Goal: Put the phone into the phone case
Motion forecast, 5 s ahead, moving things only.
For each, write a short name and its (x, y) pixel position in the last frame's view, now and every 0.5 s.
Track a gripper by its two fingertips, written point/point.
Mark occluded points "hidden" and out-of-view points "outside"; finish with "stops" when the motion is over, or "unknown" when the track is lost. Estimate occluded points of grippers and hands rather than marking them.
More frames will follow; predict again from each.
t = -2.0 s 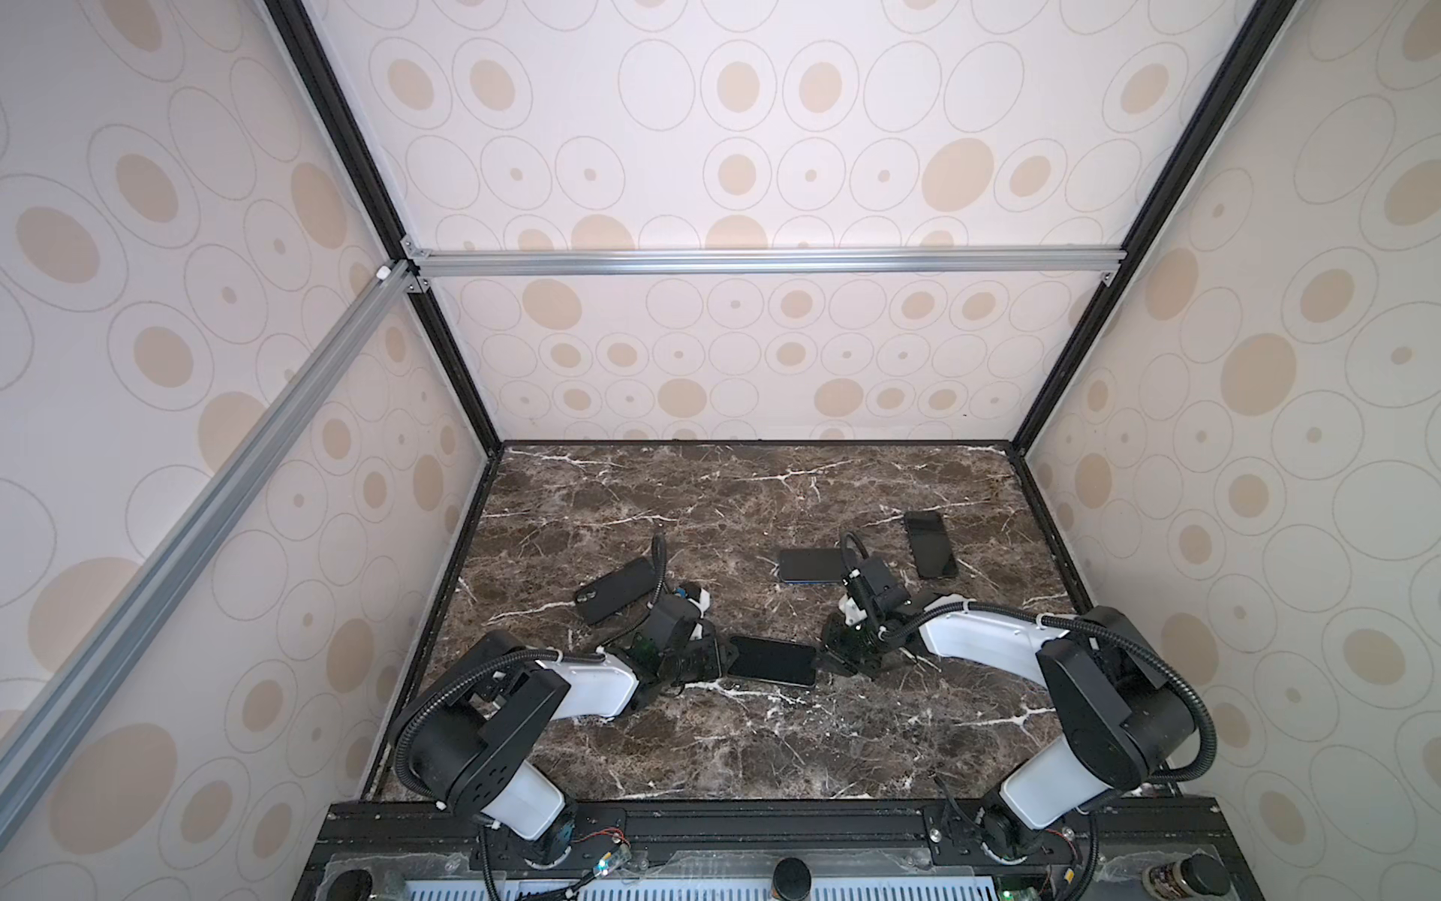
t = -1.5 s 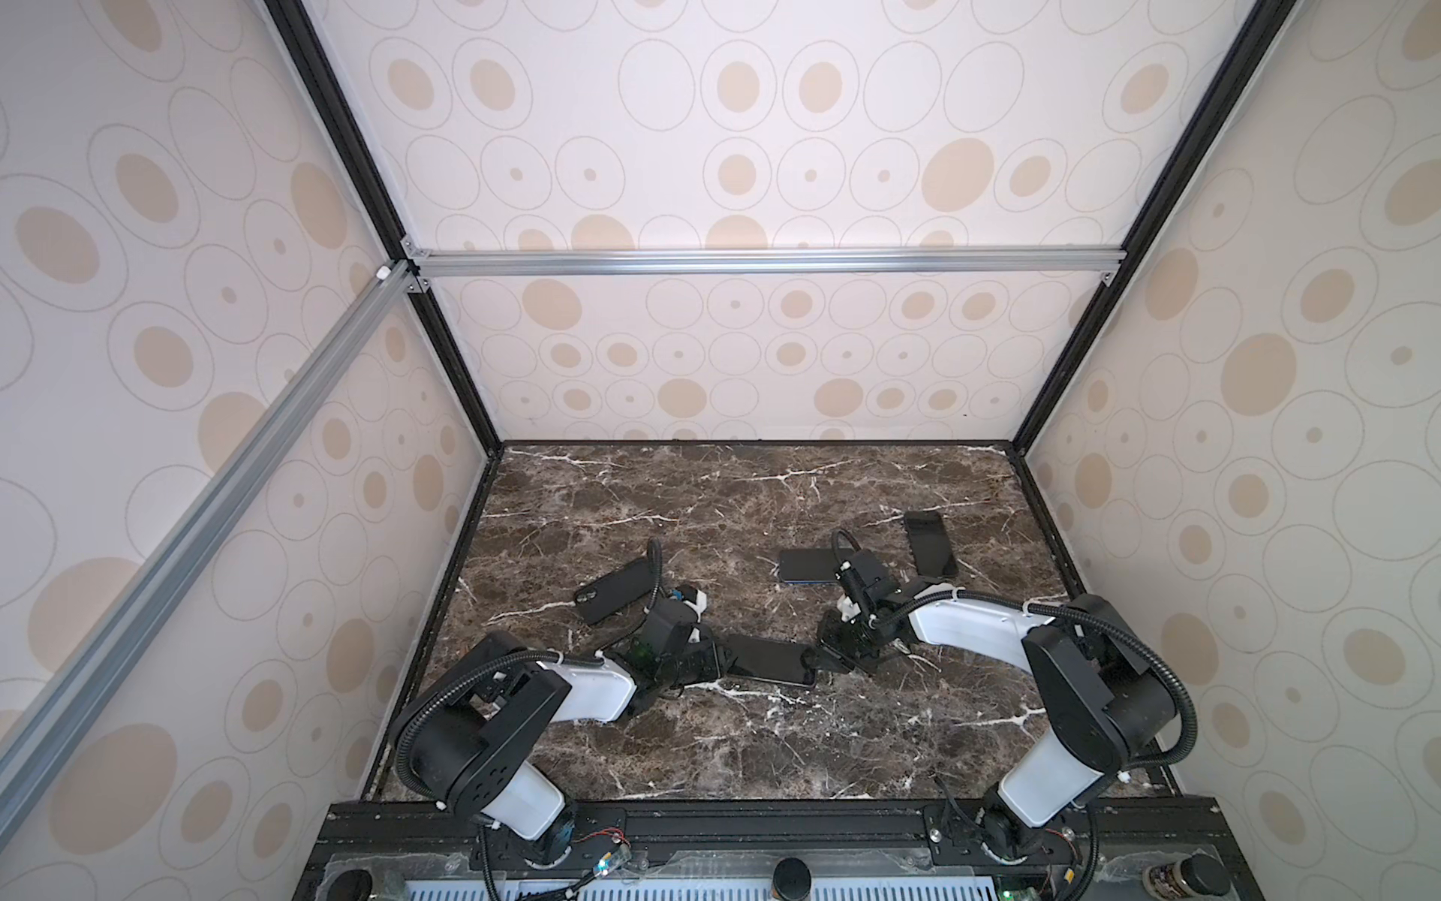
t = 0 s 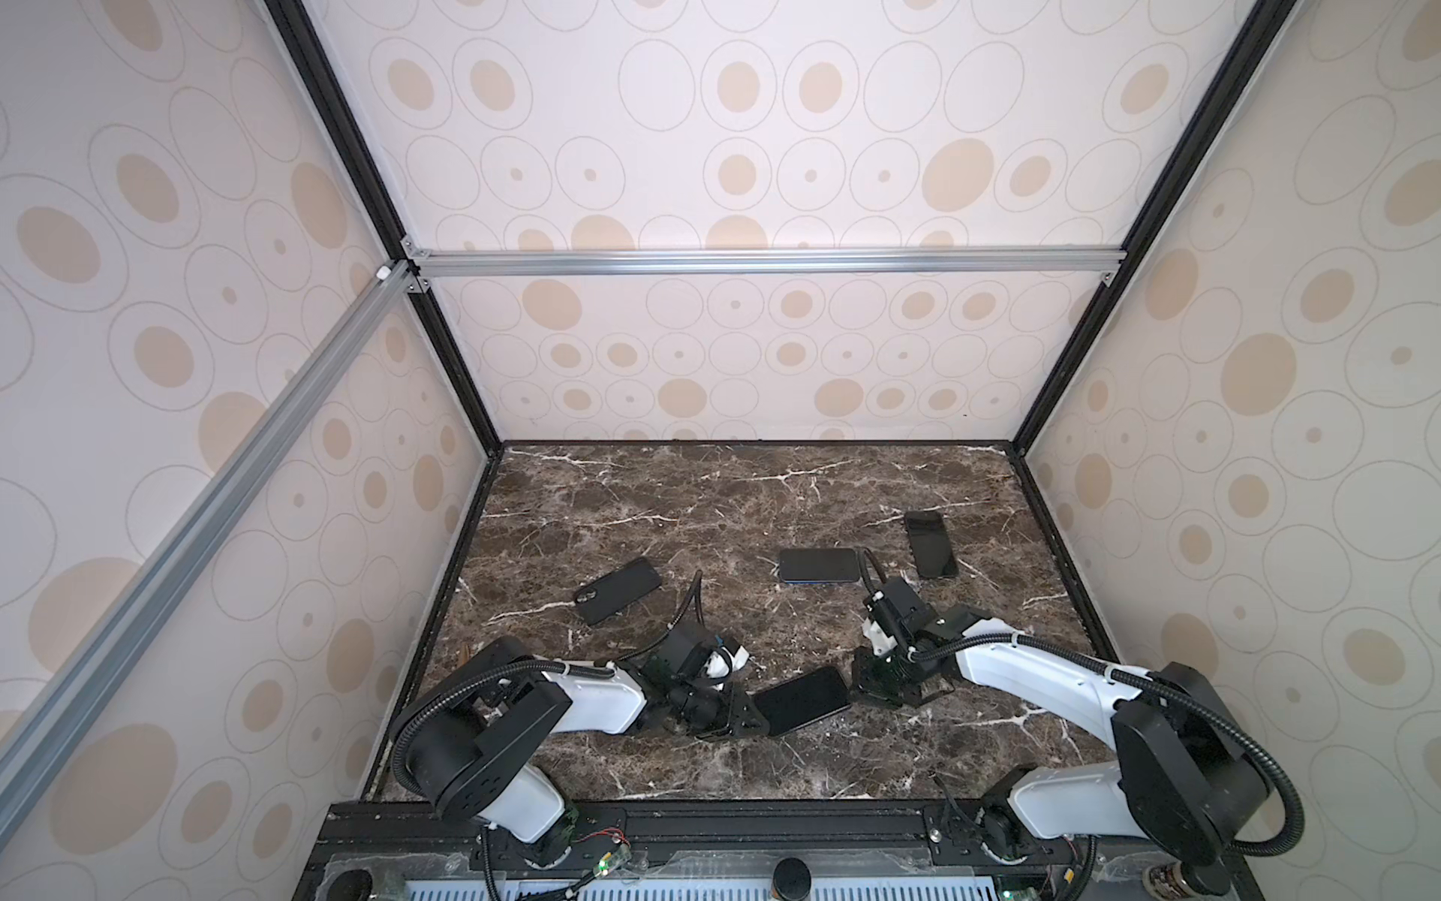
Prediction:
black phone in case: (802, 698) (799, 697) (797, 696) (793, 694) (793, 689) (793, 687) (793, 686) (793, 685) (832, 578) (865, 511) (874, 514)
left gripper: (752, 710)/(750, 728) (752, 710)/(750, 728) (752, 710)/(750, 728) (752, 707)/(750, 725) (715, 652)/(714, 671) (669, 596)/(669, 618) (667, 606)/(667, 629) (664, 610)/(664, 633) (666, 575)/(668, 600) (670, 562)/(672, 588) (667, 561)/(669, 588)
right gripper: (856, 687)/(853, 669) (852, 687)/(851, 669) (849, 687)/(849, 669) (838, 683)/(835, 664) (823, 693)/(824, 669) (808, 701)/(812, 669) (809, 703)/(811, 668) (804, 703)/(806, 667) (832, 594)/(851, 570) (856, 519)/(880, 504) (843, 536)/(864, 519)

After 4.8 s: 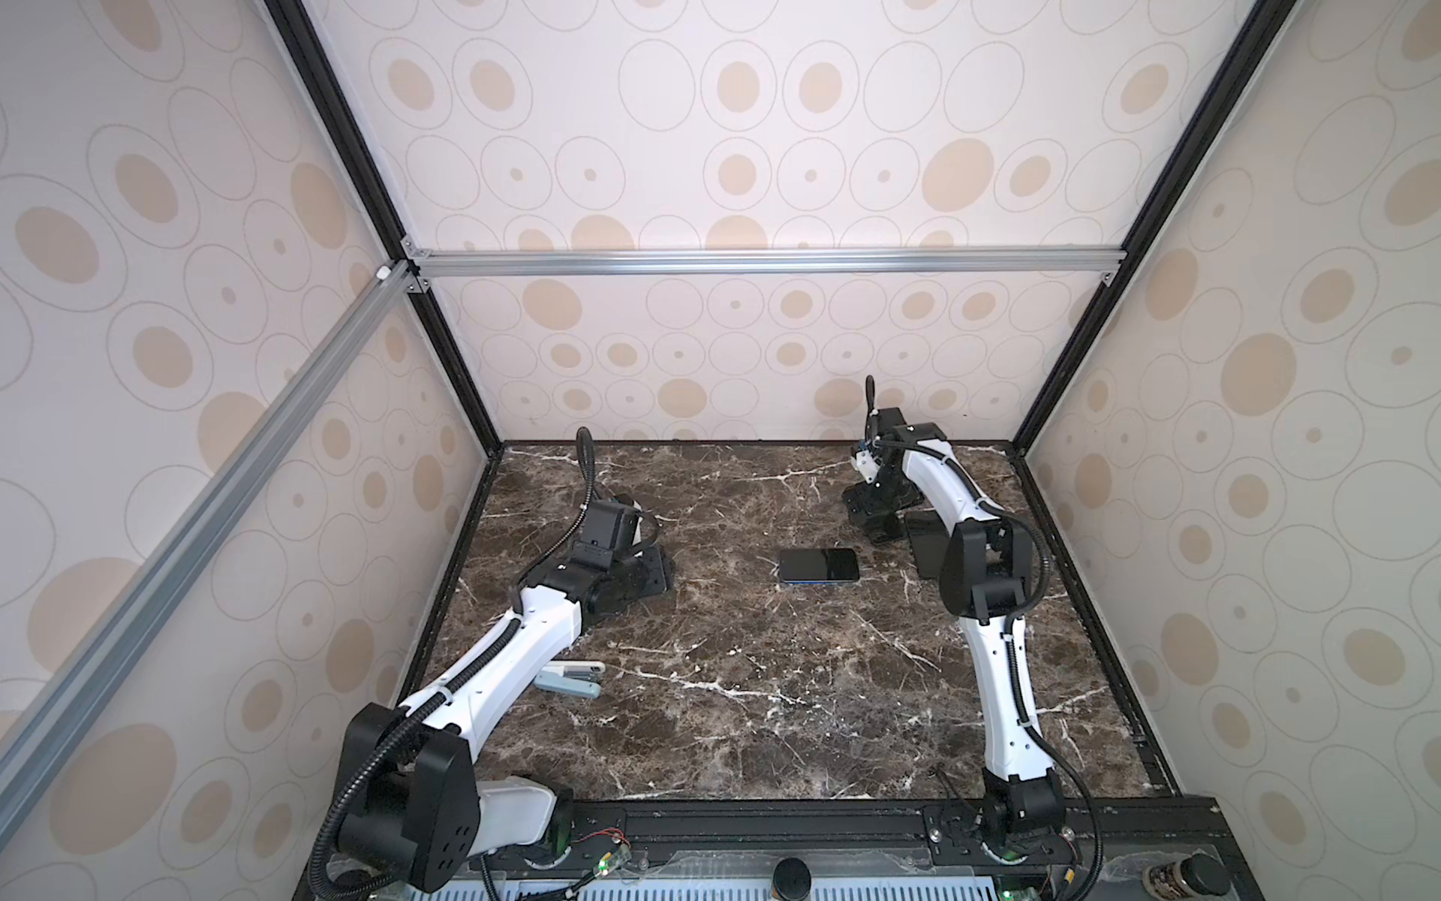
blue-edged phone: (817, 563) (817, 563) (817, 565) (813, 583) (813, 597) (786, 579) (767, 544) (749, 509) (740, 482) (749, 481) (797, 494)
left gripper: (669, 561)/(671, 588) (664, 561)/(666, 588) (662, 565)/(662, 592) (660, 570)/(660, 597) (669, 570)/(669, 597) (718, 556)/(716, 572) (714, 535)/(710, 553) (710, 513)/(704, 533) (709, 493)/(699, 515) (700, 474)/(694, 502) (675, 526)/(678, 548)
right gripper: (862, 520)/(889, 507) (815, 559)/(826, 538) (817, 581)/(822, 550) (813, 599)/(822, 570) (815, 610)/(829, 583) (793, 601)/(811, 574) (787, 555)/(797, 537) (782, 509)/(784, 499) (761, 473)/(765, 478) (764, 468)/(768, 477) (806, 482)/(811, 494)

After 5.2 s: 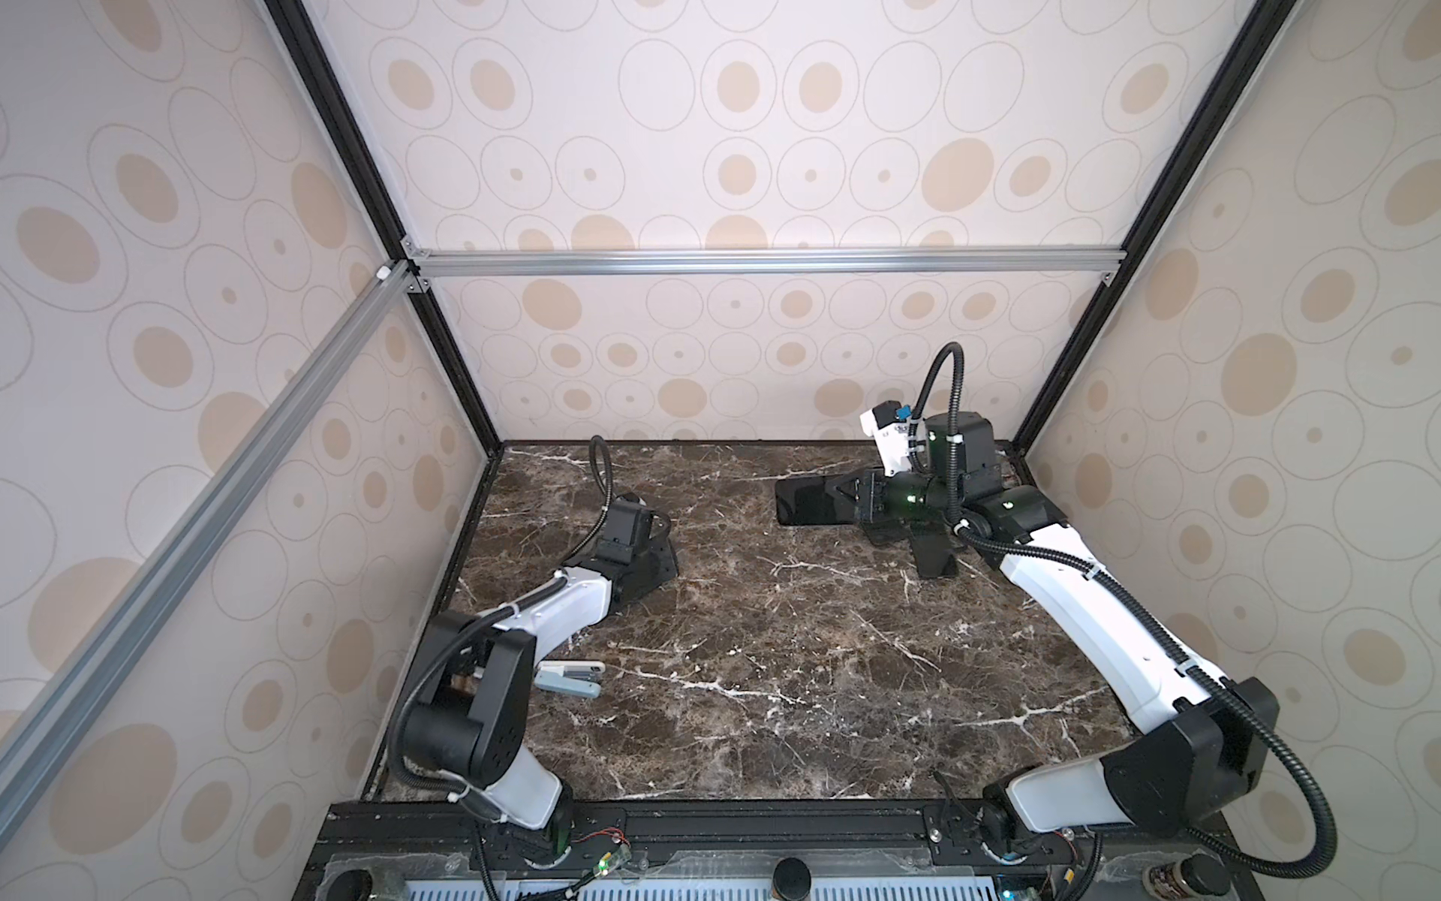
blue-edged phone: (819, 500) (822, 511) (819, 527) (815, 543) (757, 597) (733, 605) stops
black phone case: (630, 583) (630, 590) (674, 604) (717, 618) (723, 619) (721, 619) (719, 622) (721, 621) (724, 617) stops
left gripper: (664, 554)/(671, 572) (669, 574)/(671, 592) (705, 580)/(703, 600) (740, 585)/(734, 607) (688, 591)/(685, 610) (694, 604)/(689, 622) stops
right gripper: (826, 489)/(831, 502) (838, 500)/(840, 514) (831, 516)/(835, 529) (825, 532)/(829, 545) (769, 583)/(774, 596) (753, 591)/(760, 605) stops

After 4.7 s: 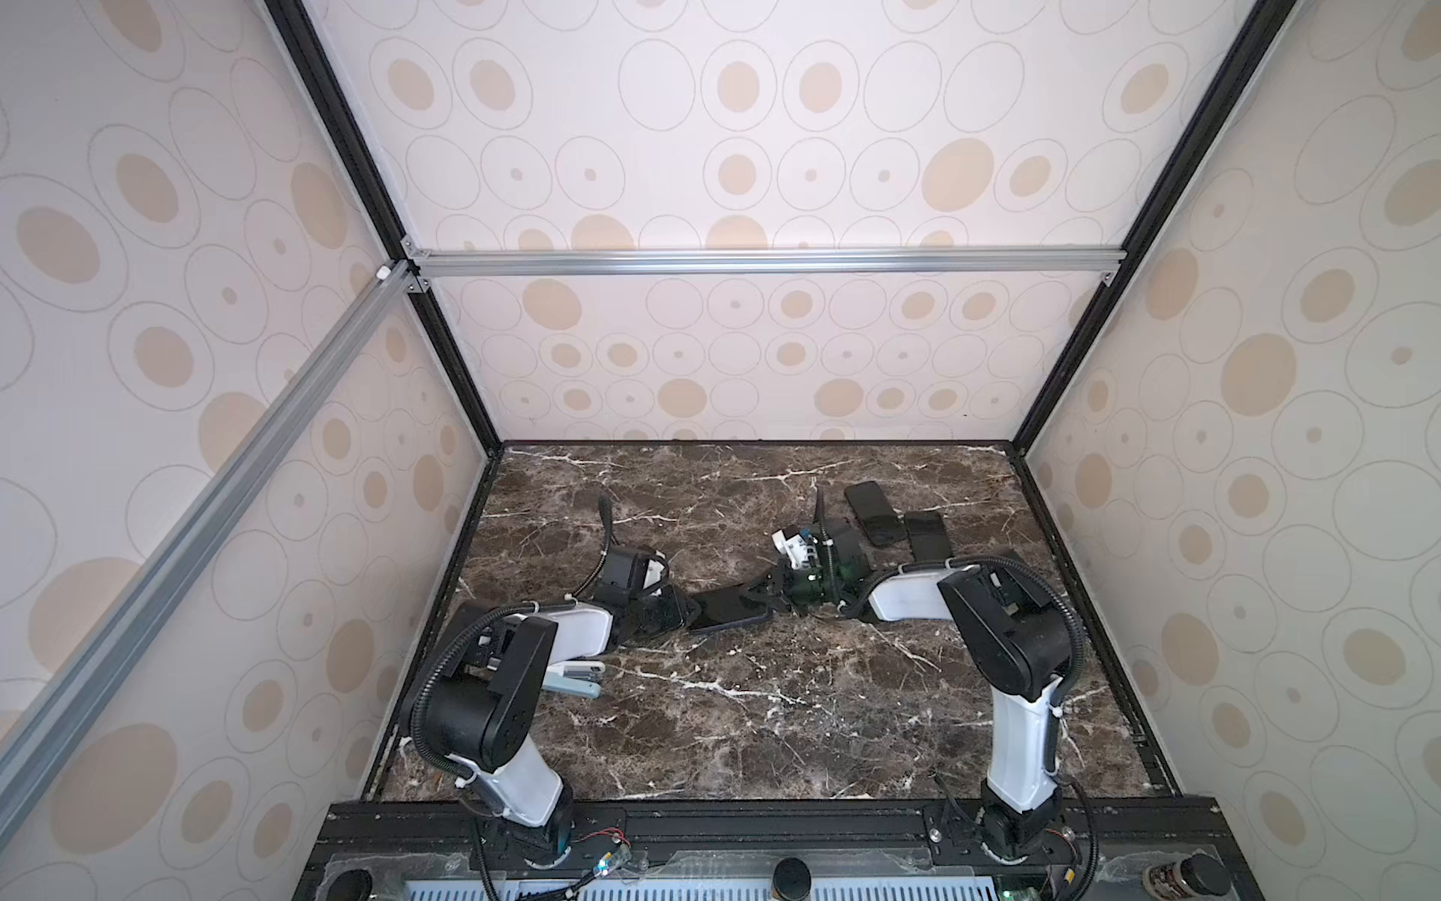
blue-edged phone: (729, 604) (737, 607) (740, 613) (748, 618) (761, 619) stops
black phone case: (729, 613) (737, 615) (740, 618) (748, 620) (761, 622) stops
left gripper: (696, 601)/(691, 619) (701, 601)/(697, 618) (705, 605)/(699, 621) (709, 608)/(701, 624) (712, 608)/(706, 624) (723, 613)/(718, 626) stops
right gripper: (745, 590)/(754, 604) (757, 592)/(766, 606) (764, 600)/(772, 611) (775, 610)/(781, 610) (791, 616)/(793, 600) stops

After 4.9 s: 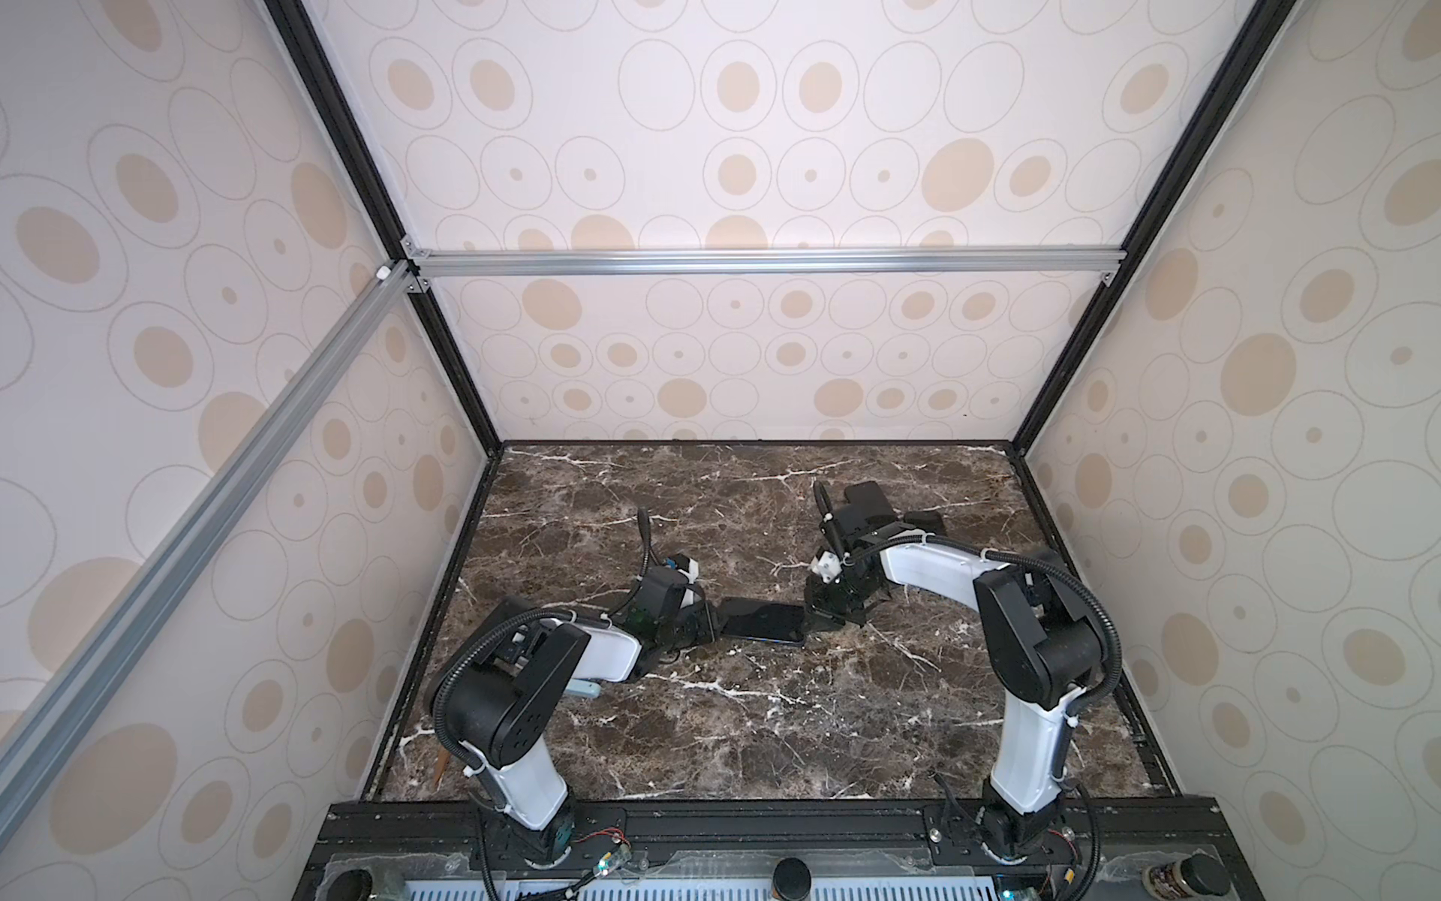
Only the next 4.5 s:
blue-edged phone: (763, 619) (758, 626) (753, 632) (750, 635) (751, 633) (769, 600) (811, 525) stops
black phone case: (763, 622) (758, 627) (753, 632) (750, 635) (751, 633) (769, 600) (811, 525) stops
left gripper: (725, 617)/(718, 633) (709, 601)/(704, 620) (694, 584)/(690, 607) (675, 571)/(671, 604) (658, 566)/(653, 612) (652, 568)/(650, 613) (651, 570)/(655, 608) (615, 514)/(628, 547) (534, 556)/(599, 552) (545, 595)/(601, 592)
right gripper: (804, 617)/(808, 601) (786, 614)/(787, 594) (769, 610)/(765, 588) (762, 627)/(760, 597) (767, 655)/(773, 617) (774, 618)/(790, 590) (797, 529)/(829, 520) (842, 491)/(871, 491) (901, 577)/(946, 574) (905, 608)/(955, 608)

